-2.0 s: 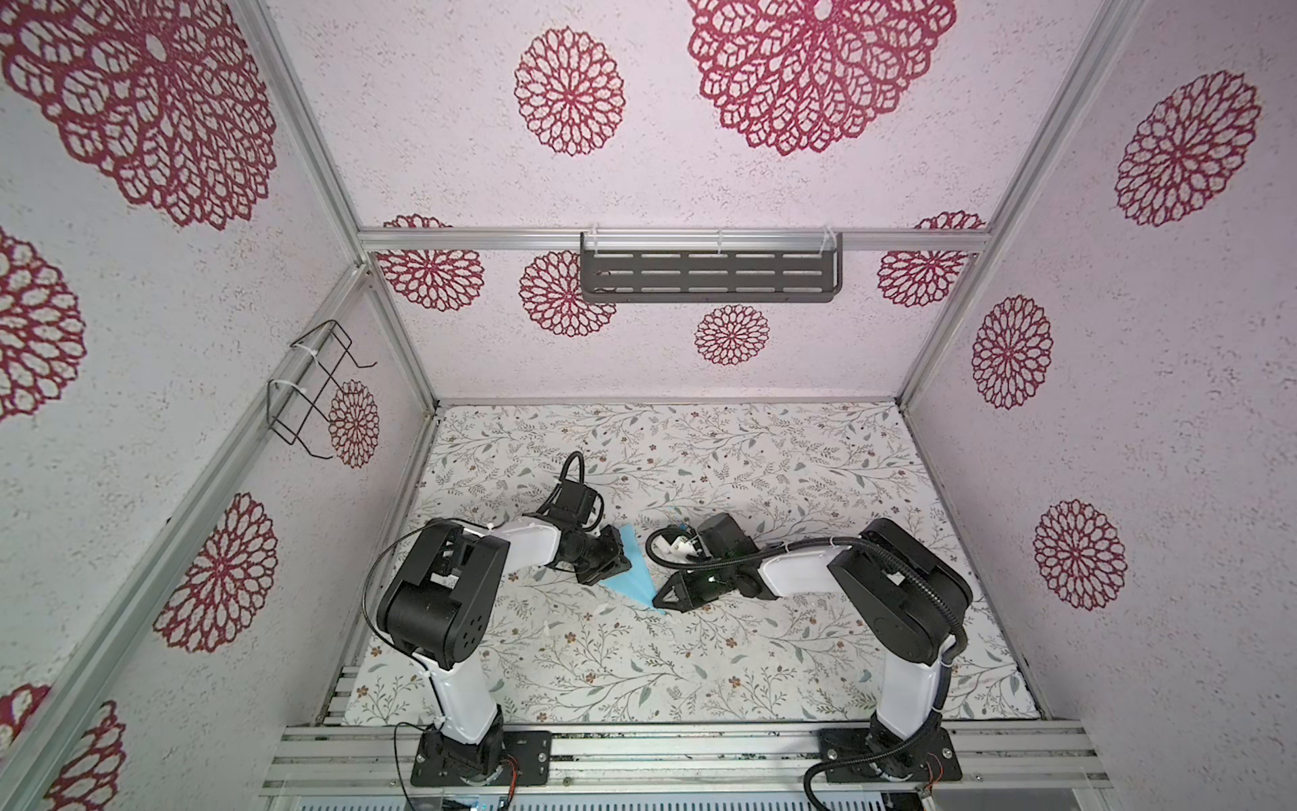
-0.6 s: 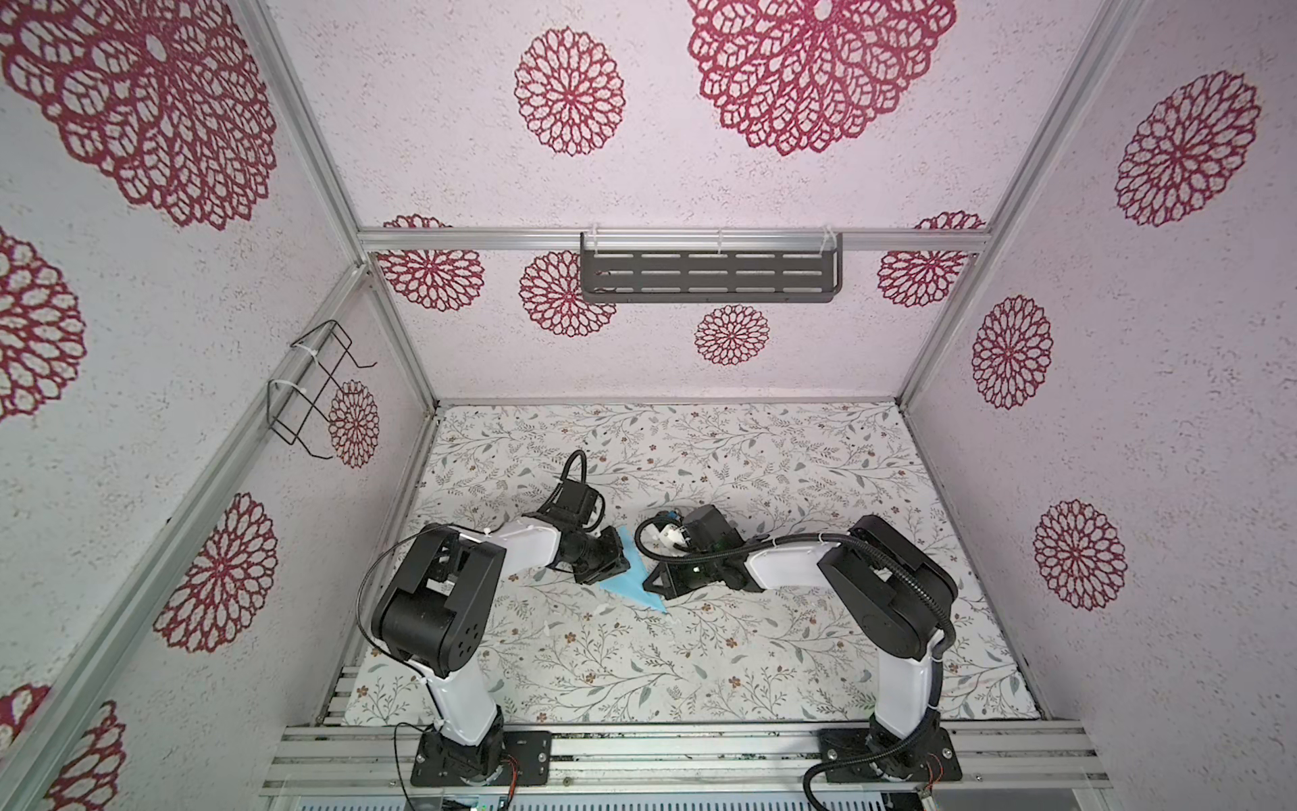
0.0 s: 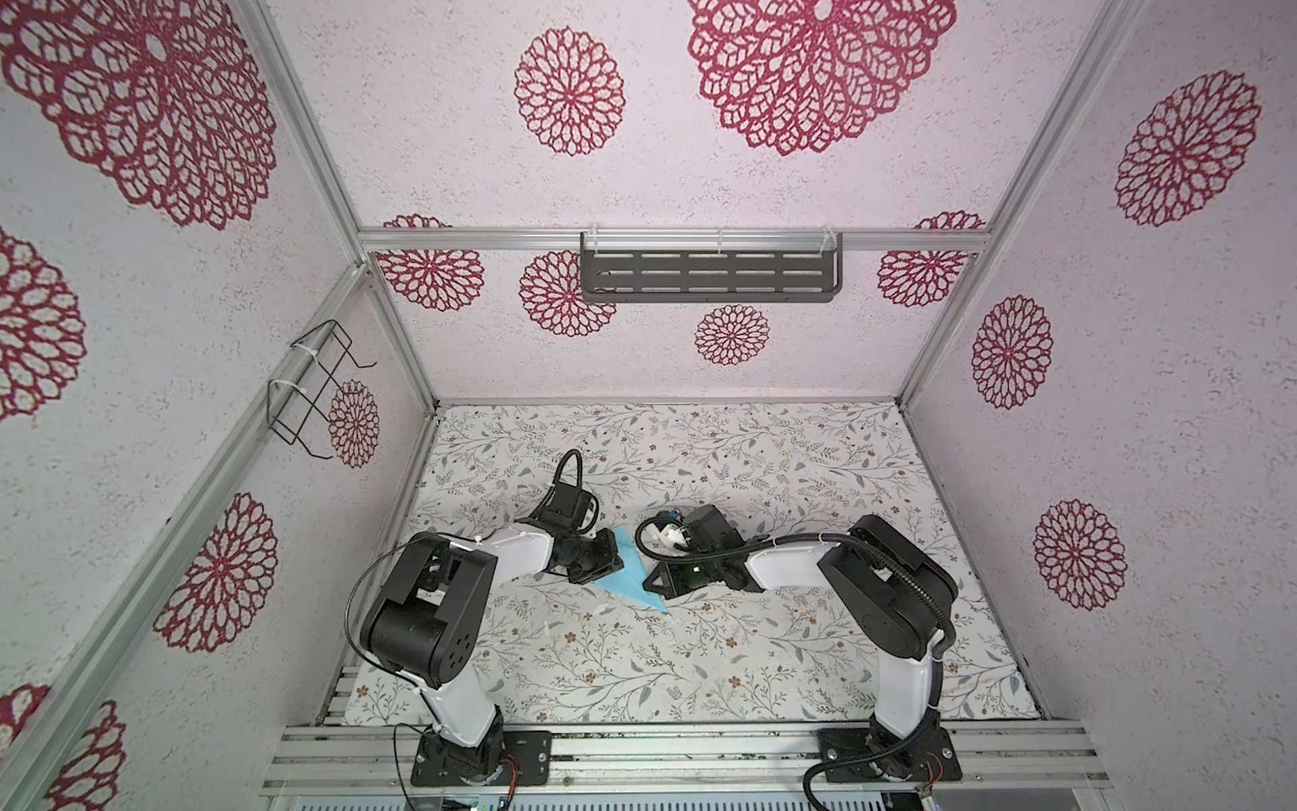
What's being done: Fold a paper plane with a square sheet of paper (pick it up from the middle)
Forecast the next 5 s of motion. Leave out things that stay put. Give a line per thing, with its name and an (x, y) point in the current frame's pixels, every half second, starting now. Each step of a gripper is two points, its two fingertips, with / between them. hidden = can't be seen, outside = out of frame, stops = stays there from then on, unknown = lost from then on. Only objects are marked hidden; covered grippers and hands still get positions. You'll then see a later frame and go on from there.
robot's left gripper: (620, 566)/(622, 565) (614, 562)/(616, 562) (607, 556)/(607, 556) (601, 550)/(601, 550) (588, 543)/(588, 543) (578, 530)/(578, 530) (603, 546)/(604, 545) stops
robot's right gripper: (646, 587)/(646, 587) (646, 587)/(647, 587) (646, 587)/(647, 587) (647, 587)/(647, 587) (647, 587)/(647, 586) (647, 587)/(647, 586) (646, 586)/(647, 586) (645, 582)/(646, 582) (625, 563)/(625, 562) (637, 582)/(638, 581) (667, 612)/(668, 612)

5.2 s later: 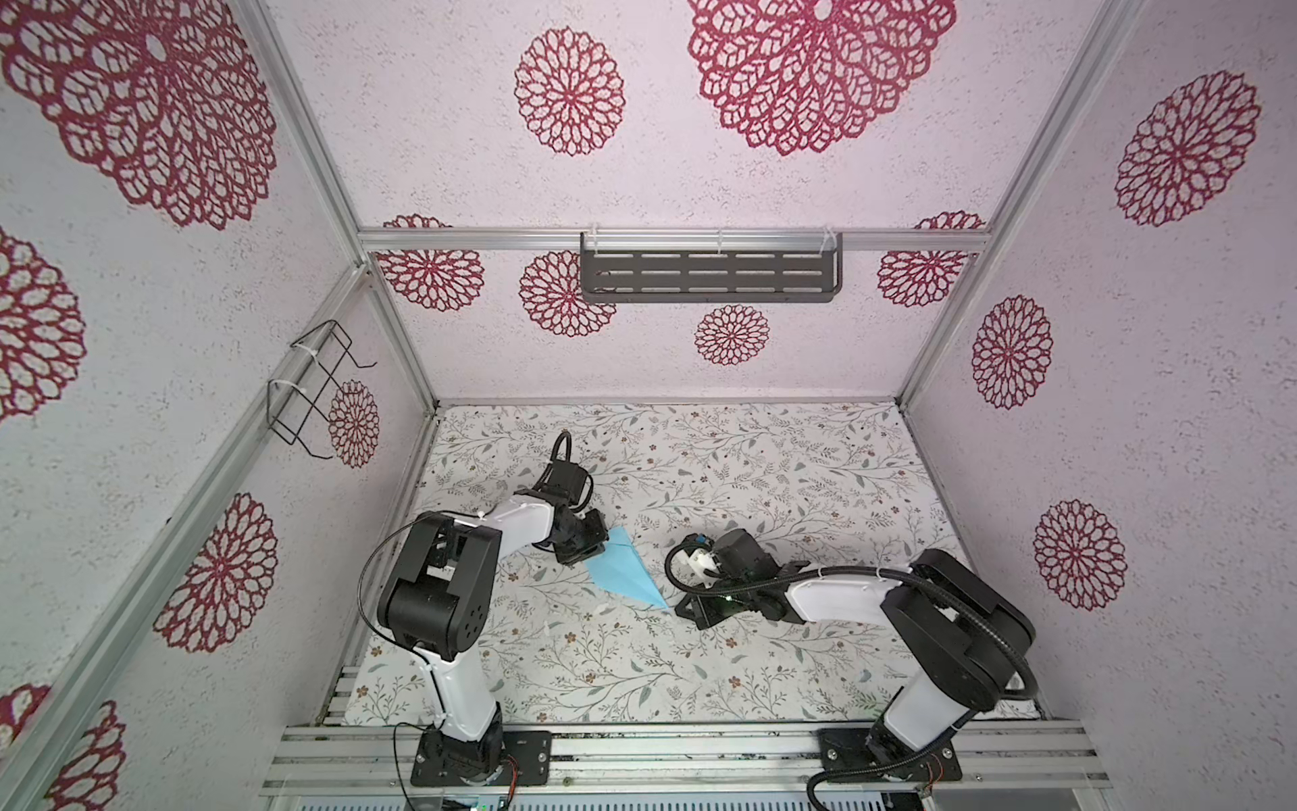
light blue folded paper: (622, 566) (625, 564) (627, 564) (629, 563) (624, 558) (595, 538) (565, 519) (603, 519) (624, 522) (637, 531) (663, 538)
robot's left gripper: (603, 549)/(603, 549) (597, 538)/(613, 527) (614, 559)/(628, 547) (628, 558)/(639, 548) (636, 553)/(638, 551) (598, 525)/(600, 525) (586, 517)/(587, 517) (627, 525)/(630, 526) (635, 527)/(648, 532) (667, 523)/(692, 525) (592, 538)/(630, 529)
robot's right gripper: (677, 611)/(678, 611) (661, 565)/(675, 560) (649, 559)/(658, 556) (650, 564)/(659, 561) (663, 558)/(678, 555) (712, 508)/(737, 506) (735, 515)/(761, 514) (760, 518)/(787, 520) (765, 521)/(793, 525) (764, 520)/(791, 525) (697, 536)/(718, 537)

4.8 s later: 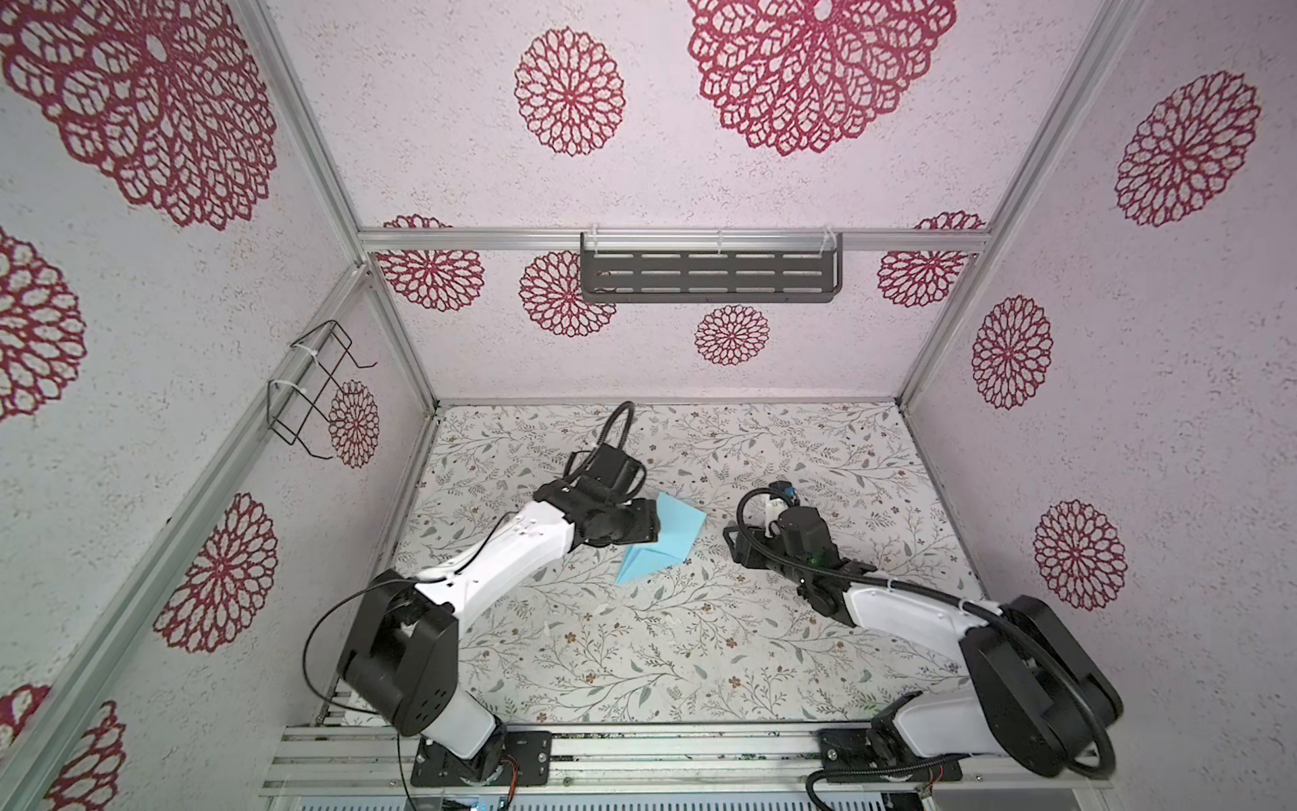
light blue folded paper: (663, 537) (665, 539) (665, 539) (665, 537) (653, 532) (651, 531) (651, 531) (659, 531) (699, 529) (708, 526) (707, 521)
robot's left gripper: (624, 530)/(658, 526) (597, 552)/(631, 546) (617, 560)/(652, 563) (616, 553)/(645, 556) (612, 554)/(627, 554) (616, 554)/(622, 554) (617, 553)/(622, 553) (613, 551)/(625, 551) (640, 537)/(675, 543) (670, 545)/(700, 564) (681, 545)/(700, 563)
robot's right gripper: (724, 531)/(748, 533) (688, 539)/(708, 541) (688, 539)/(708, 542) (689, 539)/(708, 542) (688, 541)/(708, 545) (668, 542)/(683, 551) (650, 539)/(659, 547) (659, 544)/(659, 544) (706, 543)/(706, 544) stops

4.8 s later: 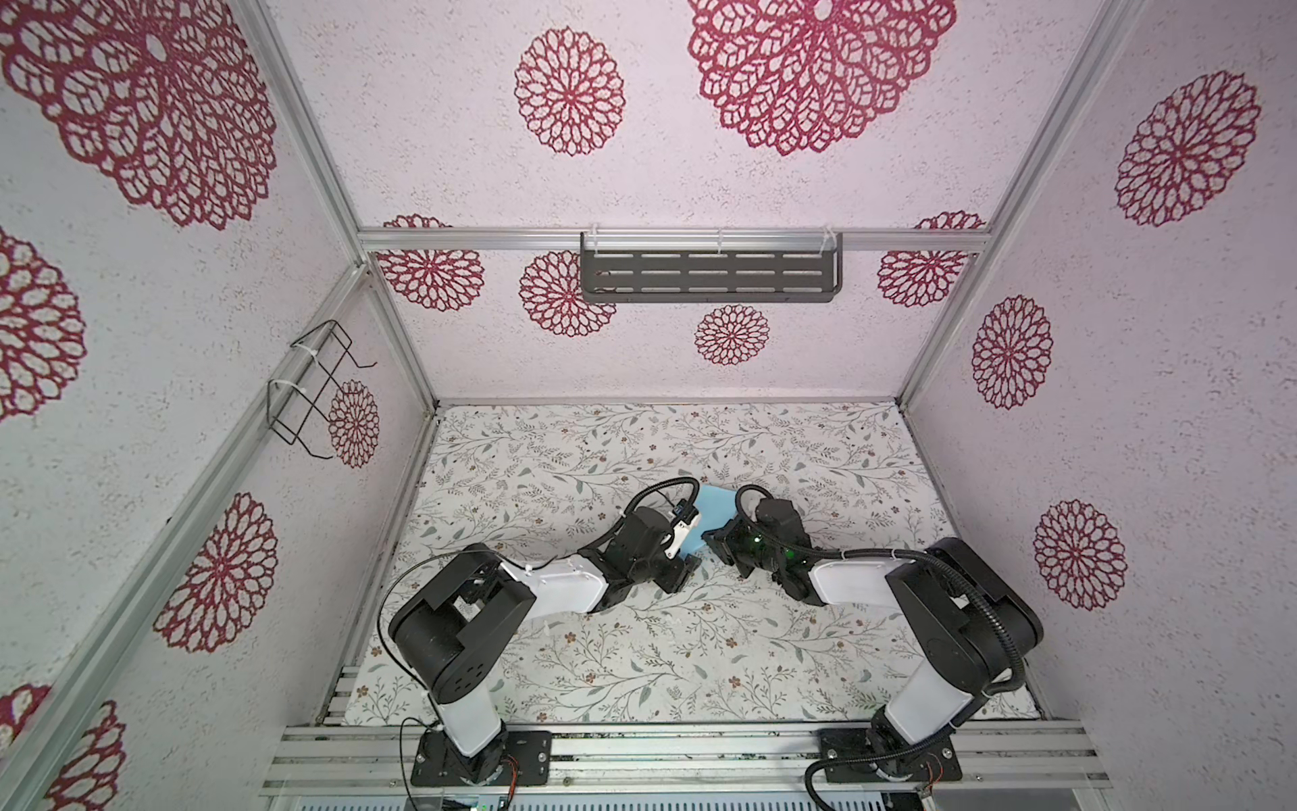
light blue folded paper: (707, 521) (707, 521) (707, 521) (707, 521) (697, 523) (693, 532) (690, 537) (687, 536) (681, 535) stops
robot's left gripper: (678, 544)/(700, 563) (683, 538)/(698, 553) (685, 540)/(694, 550) (687, 541)/(691, 544) (684, 541)/(684, 542) (685, 552)/(685, 552) (685, 552)/(686, 552) (679, 551)/(680, 551) stops
robot's right gripper: (704, 535)/(704, 535) (702, 534)/(702, 535) (700, 535)/(702, 541) (704, 532)/(710, 546) (729, 499)/(743, 523) (740, 519)/(759, 534) (714, 528)/(727, 536) (682, 532)/(691, 537) (672, 531)/(680, 535) stops

